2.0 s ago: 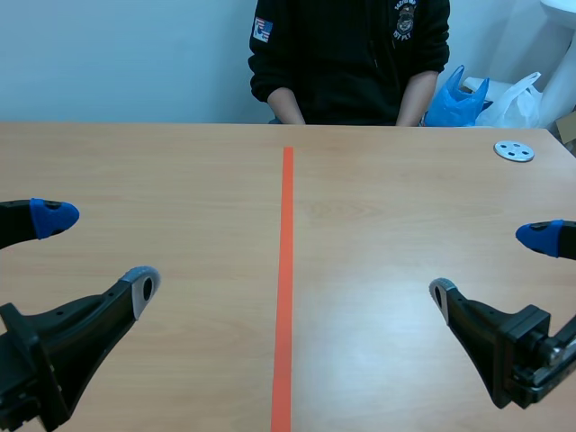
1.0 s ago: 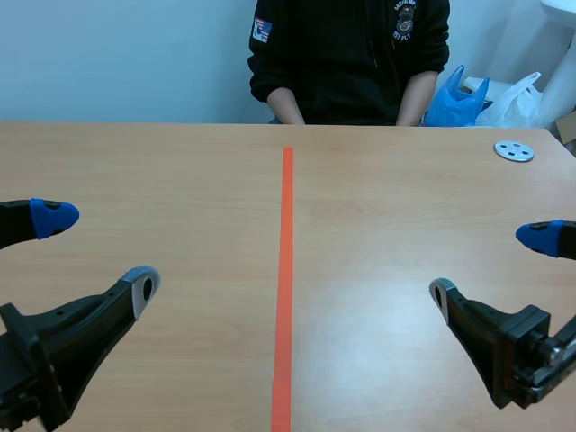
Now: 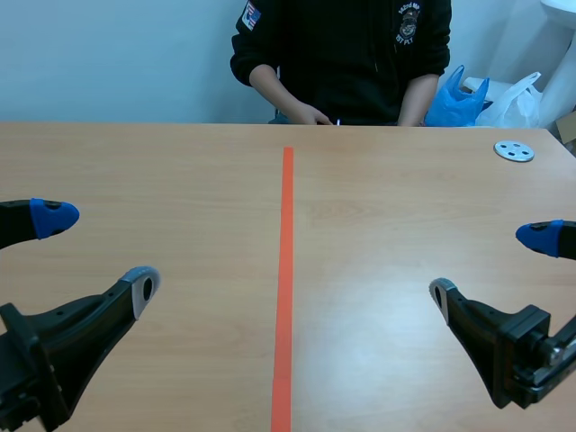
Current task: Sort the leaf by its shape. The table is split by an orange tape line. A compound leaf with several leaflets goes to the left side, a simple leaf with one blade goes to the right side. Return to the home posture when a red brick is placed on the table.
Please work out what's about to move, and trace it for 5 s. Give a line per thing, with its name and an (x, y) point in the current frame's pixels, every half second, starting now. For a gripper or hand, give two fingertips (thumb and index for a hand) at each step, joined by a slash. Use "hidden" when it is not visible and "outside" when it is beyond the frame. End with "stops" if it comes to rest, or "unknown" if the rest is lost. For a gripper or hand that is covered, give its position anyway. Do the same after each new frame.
white card with three-lobed leaf: (338, 138) (283, 167) (281, 267) (281, 269) (282, 270) (282, 270) (282, 270) (282, 270) (280, 269) (239, 252) (174, 225)
human hand on the left: (333, 125)/(324, 134) (286, 176)/(268, 193) (292, 268)/(261, 275) (309, 190)/(281, 198) (323, 128)/(298, 136) outside outside outside outside outside outside
robot's left gripper: (68, 216)/(141, 266) (68, 216)/(141, 266) (68, 216)/(141, 266) (69, 217)/(142, 268) (94, 222)/(161, 277) (149, 253)/(200, 303) (246, 251)/(291, 299) (268, 252)/(313, 300) (274, 260)/(293, 276) (276, 279)/(277, 279) (249, 202)/(249, 202)

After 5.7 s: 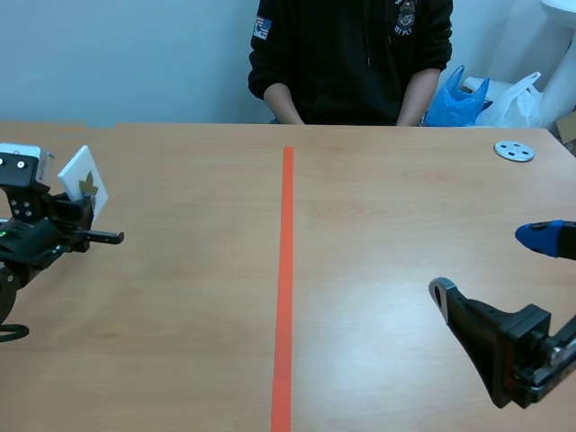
white card with three-lobed leaf: (84, 186) (99, 214) (108, 230) stops
white card with round leaf: hidden hidden hidden hidden hidden (320, 102) (293, 191) (280, 284) (280, 315) stops
human hand on the left: outside outside outside outside outside (314, 106)/(314, 113) (295, 194)/(285, 202) (295, 278)/(264, 282) (314, 230)/(271, 238) outside outside
robot's left gripper: (80, 198)/(81, 198) (93, 222)/(94, 222) (90, 225)/(122, 224) (68, 167)/(132, 164) (111, 162)/(178, 184) (140, 220)/(218, 258) (135, 242)/(218, 285) (137, 242)/(219, 284) (142, 248)/(223, 295) (166, 259)/(225, 308) (220, 278)/(262, 337)
robot's right gripper: (440, 291)/(517, 242) (437, 288)/(517, 245) (437, 289)/(517, 245) (437, 290)/(517, 246) (437, 290)/(517, 246) (434, 293)/(512, 248) (431, 297)/(507, 249) (431, 292)/(508, 245) (430, 302)/(506, 254) stops

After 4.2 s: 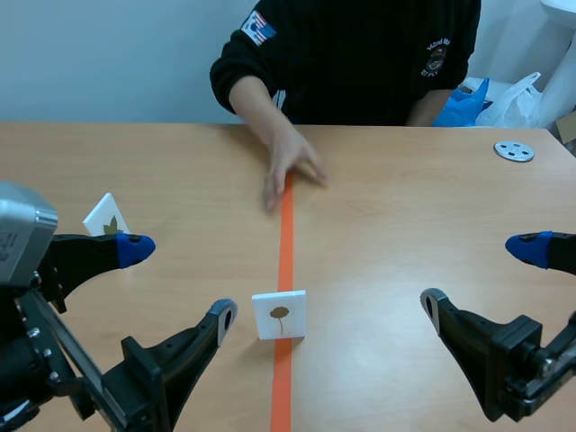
white card with round leaf: (280, 315) (280, 315) (280, 315) (280, 315) (281, 317) (282, 320) (248, 277) (181, 231) (142, 237) (140, 255) (142, 254)
robot's left gripper: (146, 248)/(220, 299) (188, 263)/(240, 314) (236, 284)/(274, 345) (281, 295)/(321, 356) (285, 303)/(310, 343) (290, 311)/(291, 313) (283, 276)/(284, 277) (185, 218)/(186, 218) (143, 224)/(144, 224) (135, 241)/(141, 242) (130, 221)/(151, 222)

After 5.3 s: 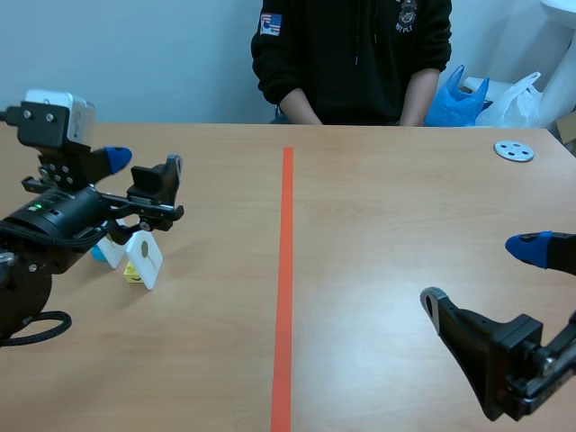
white card with feathery fern: hidden hidden hidden (281, 221) (281, 243) (281, 264) (282, 282) (282, 282) (280, 284) (294, 280) (393, 227)
robot's left gripper: (125, 153)/(168, 158) (154, 149)/(238, 178) (156, 245)/(240, 277) stops
robot's right gripper: (430, 302)/(506, 254) (430, 302)/(506, 254) (450, 278)/(526, 232) (457, 278)/(535, 231) (457, 283)/(534, 234) (417, 255)/(487, 202) (337, 294)/(389, 243) (266, 306)/(313, 258) (257, 312)/(283, 282) (273, 301)/(276, 297) (332, 227)/(337, 224)

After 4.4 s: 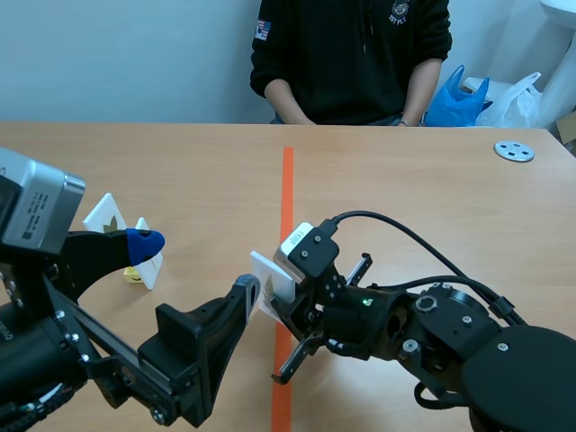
white card with feathery fern: (275, 291) (373, 238) (467, 195) (526, 195) (513, 209) (510, 218) (508, 222) stops
robot's left gripper: (157, 243)/(241, 276) (157, 243)/(241, 276) (157, 243)/(241, 278) (157, 242)/(241, 277) (157, 242)/(241, 277) (157, 242)/(241, 277) (157, 242)/(241, 277) (156, 239)/(241, 274) (145, 233)/(228, 268) (146, 238)/(227, 280) (146, 238)/(227, 280)
robot's right gripper: (272, 302)/(276, 297) (304, 245)/(308, 242) (468, 198)/(473, 197) (515, 207)/(520, 207) (501, 216)/(506, 217) (495, 219)/(513, 221) (524, 160)/(550, 160) outside (508, 222)/outside (482, 247)/(552, 216) (477, 240)/(546, 211)

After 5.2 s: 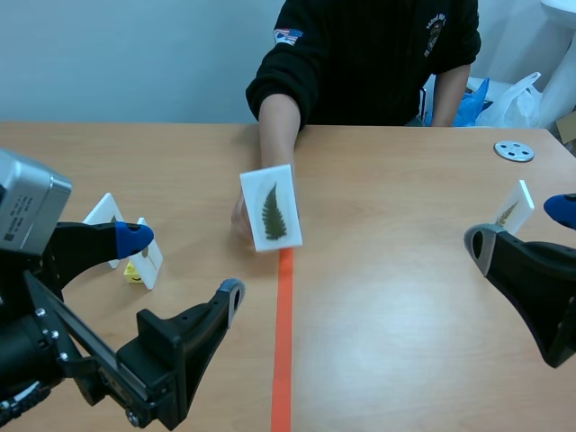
white card with dense curved fern: (272, 208) (274, 232) (277, 257) (278, 272) (278, 272) (269, 278) (313, 226) (357, 174) (471, 151) (518, 183) (512, 230)
human hand on the left: (286, 226)/(258, 237) (298, 185)/(275, 190) (310, 145)/(291, 144) (305, 130)/(294, 134) outside outside outside outside outside outside outside
robot's right gripper: (477, 241)/(546, 212) (475, 249)/(544, 218) (412, 261)/(477, 204) (342, 285)/(394, 234) (267, 296)/(316, 246) (258, 301)/(275, 282) (260, 284)/(264, 281) (319, 205)/(323, 201) (470, 136)/(476, 134) (502, 217)/(508, 217) (490, 239)/(495, 240)

